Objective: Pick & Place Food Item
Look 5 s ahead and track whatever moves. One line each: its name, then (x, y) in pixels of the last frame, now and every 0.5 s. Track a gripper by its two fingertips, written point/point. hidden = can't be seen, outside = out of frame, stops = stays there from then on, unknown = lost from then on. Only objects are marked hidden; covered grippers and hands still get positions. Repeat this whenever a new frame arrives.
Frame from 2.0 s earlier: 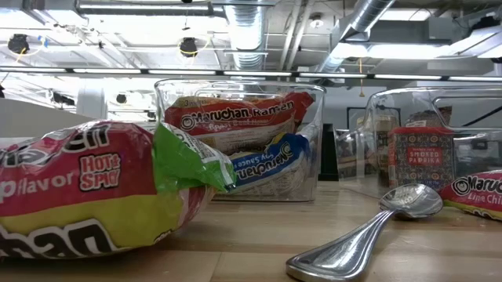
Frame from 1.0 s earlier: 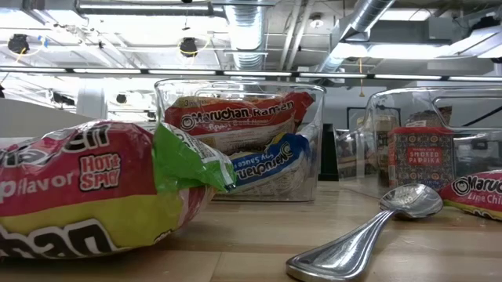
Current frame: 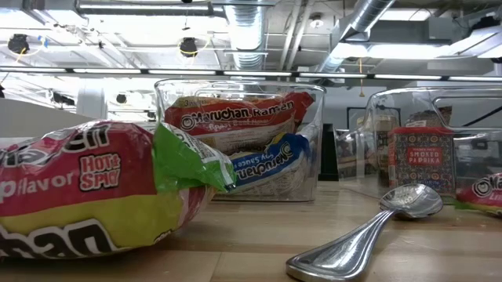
pink lime chili shrimp ramen packet: (500, 194) hidden hidden (404, 4) (310, 13) (275, 25) (283, 50) (273, 64) (264, 61) (267, 64) (235, 88)
robot's right gripper: outside outside outside outside outside outside (263, 15)/(265, 16) (243, 32)/(245, 33) (234, 25)/(235, 26) (230, 21)/(239, 29) outside/(227, 16)

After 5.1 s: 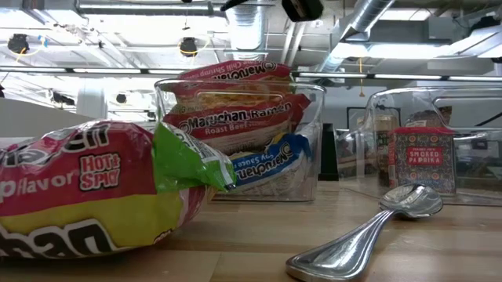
robot's right gripper: outside/(226, 14) (249, 33)/(250, 35) (258, 75)/(258, 75) (271, 77)/(271, 77) (271, 64)/(271, 64) (293, 4)/(293, 4) outside outside outside outside outside

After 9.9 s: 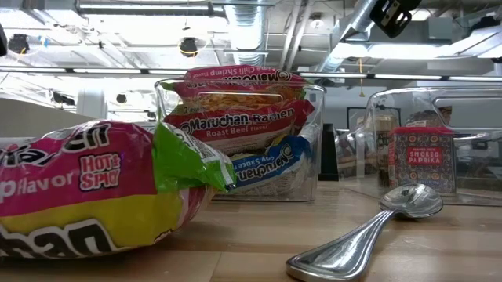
pink and yellow hot & spicy ramen packet: (82, 189) (82, 189) (82, 189) (82, 189) (82, 189) (82, 189) (83, 190) (86, 193) (89, 196) (107, 184) (119, 82)

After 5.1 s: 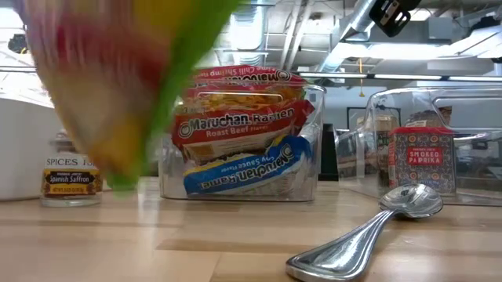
pink and yellow hot & spicy ramen packet: (119, 59) hidden hidden (264, 30) (267, 65) hidden hidden hidden hidden hidden hidden
robot's left gripper: outside outside outside outside (260, 28)/(260, 28) (256, 51)/(256, 51) (249, 67)/(249, 67) (222, 91)/(222, 91) (207, 102)/(208, 101) (204, 107)/(206, 99) (208, 64)/(211, 51)

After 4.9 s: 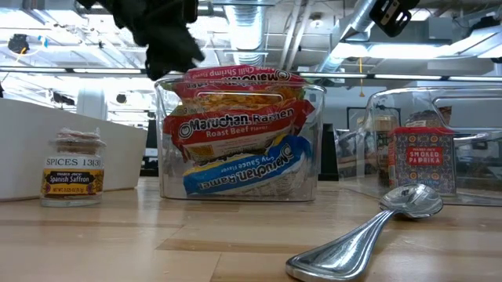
robot's left gripper: (202, 76)/(204, 62) (232, 56)/(234, 51) (220, 99)/(220, 99) (221, 88)/(221, 88) (218, 3)/(218, 3) outside outside outside outside outside outside

